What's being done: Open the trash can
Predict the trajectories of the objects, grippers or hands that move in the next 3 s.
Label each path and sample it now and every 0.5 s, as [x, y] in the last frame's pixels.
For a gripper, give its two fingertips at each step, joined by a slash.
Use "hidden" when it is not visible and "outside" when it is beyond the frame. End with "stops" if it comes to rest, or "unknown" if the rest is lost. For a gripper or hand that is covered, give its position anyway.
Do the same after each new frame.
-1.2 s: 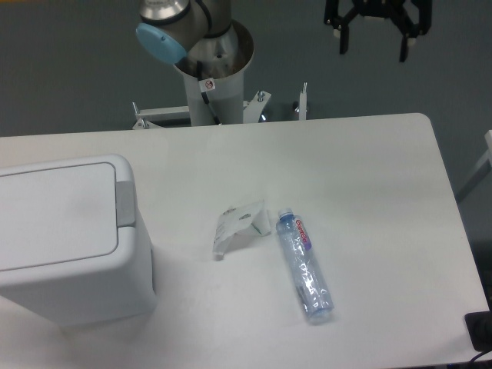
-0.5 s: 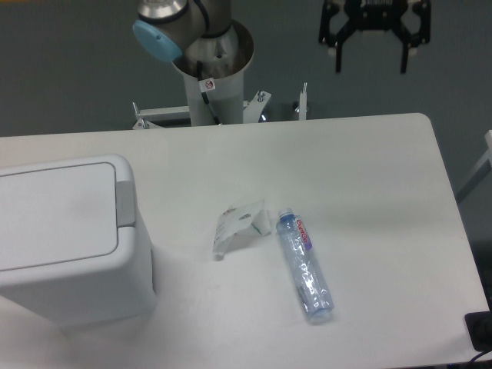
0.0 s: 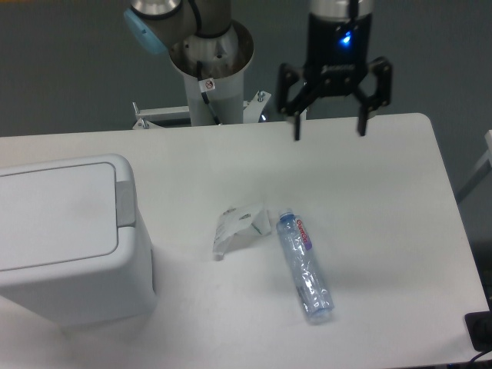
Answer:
gripper: [361, 136]/[302, 141] [293, 163]/[237, 170] [249, 187]/[195, 192] [207, 202]/[151, 203] [191, 209]/[134, 209] [191, 213]/[134, 213] [204, 209]/[139, 207]

